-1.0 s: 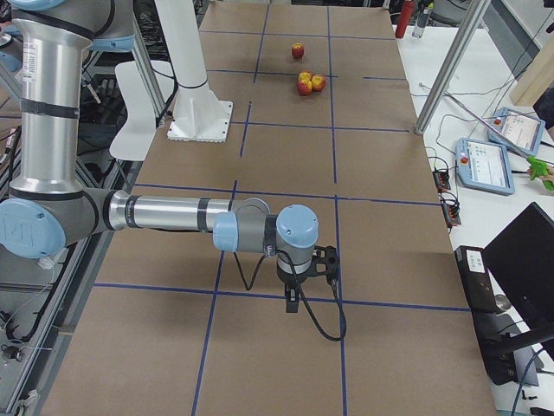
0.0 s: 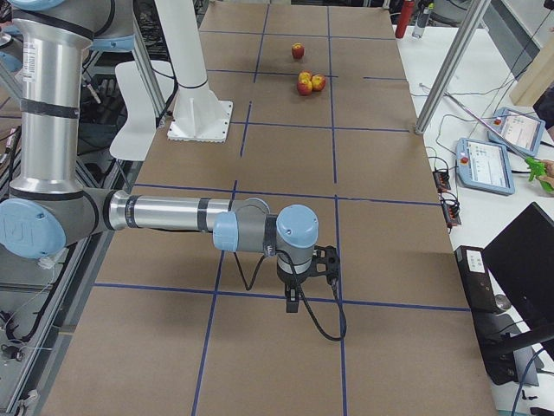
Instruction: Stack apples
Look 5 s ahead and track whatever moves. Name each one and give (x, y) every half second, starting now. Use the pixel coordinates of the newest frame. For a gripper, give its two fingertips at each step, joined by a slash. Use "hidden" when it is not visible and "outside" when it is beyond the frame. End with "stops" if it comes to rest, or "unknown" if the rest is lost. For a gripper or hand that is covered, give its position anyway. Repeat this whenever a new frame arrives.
red apple: (298, 51) (298, 51) (298, 51) (298, 51) (298, 51) (301, 53) (305, 57) (310, 62) (311, 68) stops
right gripper: outside (306, 37)/(306, 30) (304, 41)/(304, 34) (300, 47)/(301, 41) (297, 52)/(298, 47) (299, 57)/(300, 51) (305, 60)/(305, 55) (310, 65)/(310, 60) (312, 70)/(312, 65) stops

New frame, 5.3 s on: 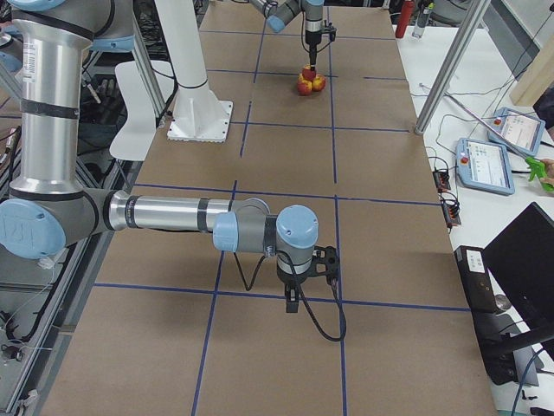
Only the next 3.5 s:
right gripper: (313, 71)/(313, 64) (316, 31)/(316, 25) outside outside outside outside outside outside

